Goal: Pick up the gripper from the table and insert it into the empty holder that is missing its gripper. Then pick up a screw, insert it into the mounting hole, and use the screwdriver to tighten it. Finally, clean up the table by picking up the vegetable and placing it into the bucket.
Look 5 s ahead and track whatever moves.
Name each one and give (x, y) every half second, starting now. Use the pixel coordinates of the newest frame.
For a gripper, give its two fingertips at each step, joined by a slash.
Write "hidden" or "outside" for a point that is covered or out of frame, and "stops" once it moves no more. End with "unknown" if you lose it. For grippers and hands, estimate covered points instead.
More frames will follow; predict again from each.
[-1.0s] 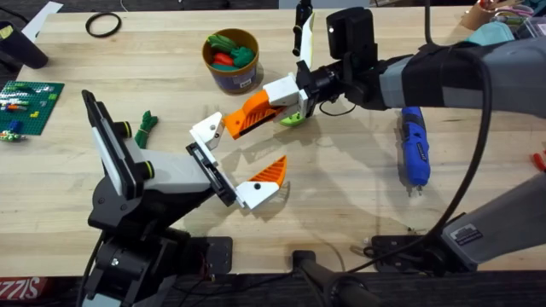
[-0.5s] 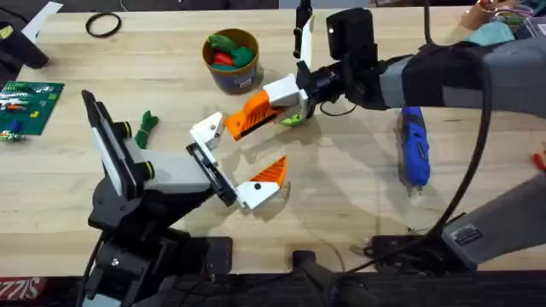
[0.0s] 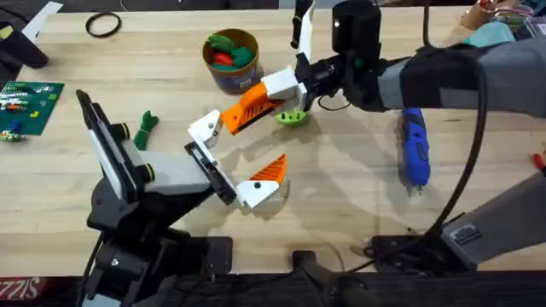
orange ribbed gripper finger: (247, 116) (241, 119) (238, 121) (233, 120) (234, 121) (235, 127) (232, 130) (228, 129) (228, 129) (233, 132) (236, 134)
robot's left gripper: (252, 120)/(284, 155) (252, 121)/(284, 155) (252, 121)/(284, 155) (246, 118)/(280, 149) (247, 118)/(280, 149) (254, 123)/(285, 158) (256, 125)/(286, 159) (253, 124)/(284, 157) (257, 126)/(287, 161) (262, 130)/(290, 169) (263, 131)/(291, 170)
robot's right gripper: (244, 105)/(244, 105) (238, 112)/(238, 112) (235, 117)/(235, 117) (229, 118)/(229, 118) (230, 120)/(230, 120) (235, 129)/(235, 129) (230, 124)/(230, 124) (227, 122)/(227, 122) (220, 107)/(239, 126) (239, 92)/(252, 115) (257, 118)/(267, 137)

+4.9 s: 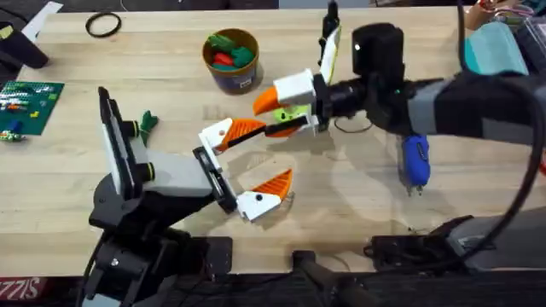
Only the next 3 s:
robot's right gripper: (255, 110)/(265, 130) (250, 123)/(258, 134) (255, 128)/(255, 128) (254, 128)/(254, 128) (250, 128)/(250, 128) (246, 123)/(246, 123) (244, 122)/(244, 123)

